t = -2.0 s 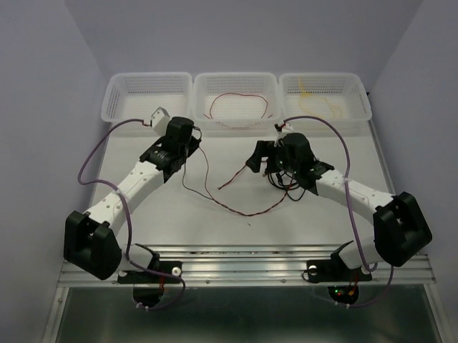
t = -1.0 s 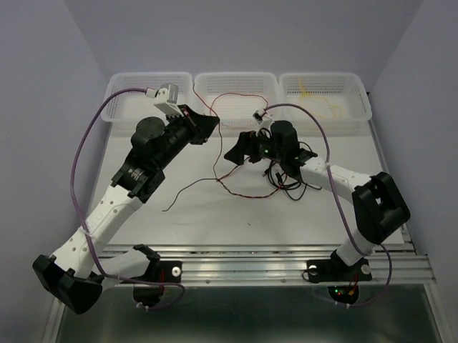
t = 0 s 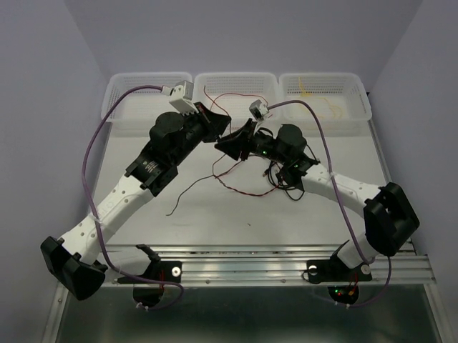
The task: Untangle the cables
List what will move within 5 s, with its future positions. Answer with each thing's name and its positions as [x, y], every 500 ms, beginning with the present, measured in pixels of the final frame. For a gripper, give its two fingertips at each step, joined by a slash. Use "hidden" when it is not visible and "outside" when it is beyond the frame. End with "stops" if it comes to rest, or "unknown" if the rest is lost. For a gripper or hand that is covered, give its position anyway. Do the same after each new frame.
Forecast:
thin black wire: [225, 184] [225, 177] [229, 176] [233, 174] [215, 155] [184, 124] [181, 116] [180, 125] [196, 139] [220, 160] [220, 169]
thin red wire: [240, 152] [245, 152] [246, 152] [249, 151] [262, 138] [283, 117] [321, 118] [330, 142] [312, 141] [302, 130] [299, 122]
robot's left gripper: [229, 116]/[229, 116] [215, 132]/[237, 131] [194, 170]/[215, 159] [202, 161]/[216, 147] [202, 150]/[202, 150] [108, 103]/[108, 103] [57, 94]/[57, 94] [33, 93]/[33, 93] [116, 115]/[116, 115] [149, 172]/[165, 155] [193, 150]/[215, 147]
robot's right gripper: [215, 142]/[216, 141] [226, 132]/[226, 132] [231, 134]/[231, 134] [233, 133]/[233, 133] [246, 126]/[246, 126] [323, 98]/[323, 98] [376, 102]/[376, 102] [388, 128]/[388, 128] [348, 116]/[348, 116] [320, 94]/[320, 94] [306, 86]/[306, 86]

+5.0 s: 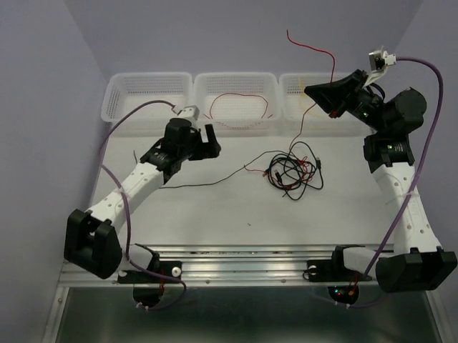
thin black wire: [220, 170] [220, 170] [217, 164] [202, 155] [190, 147] [190, 144] [195, 146] [196, 148] [184, 123] [163, 106] [135, 85]
thin red wire: [299, 121] [298, 121] [295, 119] [278, 128] [253, 150] [237, 161] [238, 165] [240, 161] [277, 143] [302, 147] [303, 156]
robot's left gripper: [198, 150]/[220, 148] [245, 159]/[261, 171] [246, 161]/[246, 161] [221, 131]/[221, 131] [210, 120]/[210, 120] [217, 123]/[217, 123] [221, 126]/[221, 126] [219, 126]/[219, 126] [165, 100]/[165, 100] [122, 77]/[122, 77] [108, 45]/[108, 45]
robot's right gripper: [306, 87]/[306, 87] [301, 89]/[301, 89] [303, 87]/[303, 87] [314, 104]/[314, 104] [305, 159]/[311, 162] [288, 159]/[303, 150] [250, 155]/[262, 138] [255, 142]/[255, 142] [305, 139]/[305, 139] [324, 144]/[324, 144] [329, 146]/[329, 146]

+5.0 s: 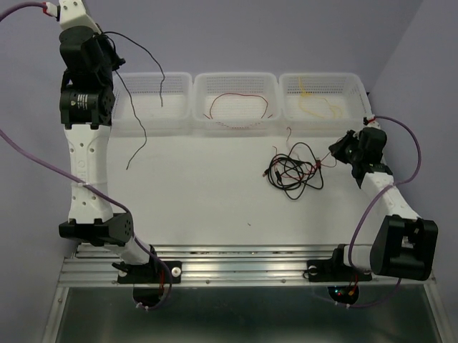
thin black wire: [135, 87] [136, 62] [141, 60] [150, 68] [151, 78] [151, 87] [159, 90] [162, 96] [158, 100] stops
thin red wire: [303, 156] [303, 156] [303, 156] [303, 156] [303, 156] [303, 156] [303, 156] [302, 155] [293, 122] [277, 75] [255, 65]
robot's left gripper: [107, 46]/[107, 46] outside outside [117, 15]/[117, 15] [124, 51]/[124, 51] [123, 82]/[140, 72] [126, 81]/[146, 74] [126, 88]/[149, 85] [127, 99]/[148, 91] [131, 124]/[151, 113] [132, 123]/[152, 112]
robot's right gripper: [329, 147]/[329, 147] [327, 148]/[327, 148] [325, 149]/[325, 149] [324, 150]/[324, 150] [323, 151]/[323, 151] [322, 151]/[322, 151] [322, 149]/[322, 149] [321, 149]/[321, 149] [297, 106]/[297, 106] [261, 33]/[261, 33] outside

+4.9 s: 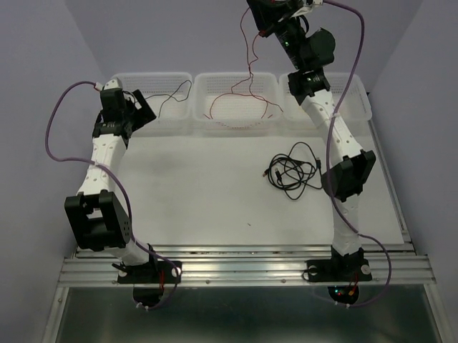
thin red wire: [256, 60] [248, 87] [240, 113] [240, 116] [233, 117] [231, 117] [231, 116] [224, 97] [222, 102] [231, 107] [235, 108]
robot's left gripper: [132, 125]/[152, 114] [132, 125]/[153, 114] [134, 128]/[155, 118] [136, 130]/[156, 120] [136, 131]/[156, 120] [142, 141]/[162, 130] [141, 140]/[161, 129] [140, 138]/[159, 127] [140, 138]/[160, 127] [146, 136]/[166, 126] [187, 137]/[208, 132]
robot's right gripper: outside [241, 15]/[241, 15] [237, 86]/[237, 86] [234, 78]/[249, 77] [243, 102]/[264, 99] [230, 148]/[250, 143] [238, 141]/[238, 141] [230, 95]/[230, 95] [231, 95]/[246, 92] [242, 86]/[265, 83] [285, 141]/[309, 145]

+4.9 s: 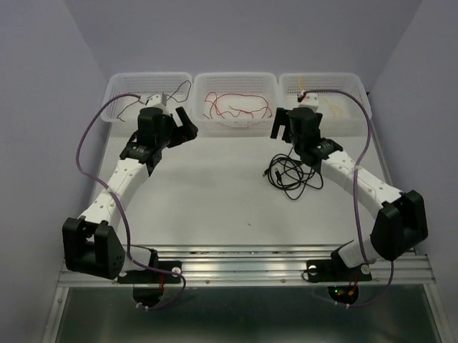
loosely looped thick black cable: [296, 171] [296, 171] [291, 167] [268, 159] [273, 145] [307, 124] [324, 116] [340, 117] [342, 126] [338, 136] [338, 137]
robot's left gripper: [175, 135]/[196, 129] [210, 150]/[230, 148] [212, 148]/[233, 146] [211, 148]/[232, 146] [211, 148]/[232, 146] [252, 154]/[272, 156] [259, 159]/[278, 163] [255, 149]/[275, 155] [243, 135]/[265, 140] [252, 154]/[273, 160] [256, 161]/[271, 168]
robot's right gripper: [278, 126]/[302, 129] [300, 163]/[321, 170] [305, 168]/[305, 168] [281, 147]/[281, 147] [291, 114]/[291, 114] [345, 100]/[345, 100] [376, 89]/[376, 89] [378, 98]/[378, 98] [378, 112]/[378, 112] [377, 118]/[377, 118] [375, 120]/[375, 120]

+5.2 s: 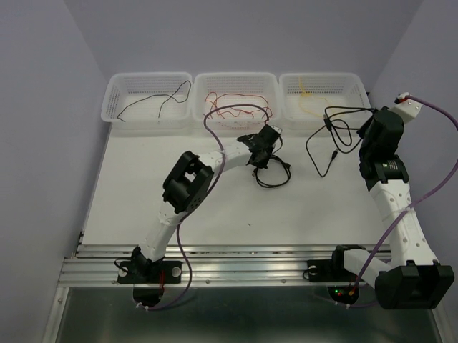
loosely looped thick black cable: [337, 136] [336, 140] [333, 141] [329, 142] [327, 144] [302, 121] [240, 93] [168, 87] [171, 81] [167, 78] [131, 44]
coiled thick black cable: [273, 171] [238, 124] [205, 87] [182, 96] [171, 98] [161, 106] stops
robot's left gripper: [260, 165]/[260, 165] [223, 120]/[223, 120] [189, 79]/[189, 79] [161, 94]/[161, 94] [154, 98]/[154, 98] [136, 97]/[156, 92] [114, 85]/[138, 75] [124, 118]/[145, 104] [149, 84]/[171, 84] [168, 74]/[170, 74] [132, 32]/[134, 31]
robot's right gripper: [375, 120]/[375, 120] [373, 123]/[373, 123] [369, 122]/[369, 122] [363, 125]/[363, 125] [359, 127]/[359, 127] [342, 109]/[342, 109] [253, 29]/[253, 29] [185, 67]/[185, 67] [188, 47]/[188, 47] [188, 53]/[191, 51] [213, 101]/[236, 92]

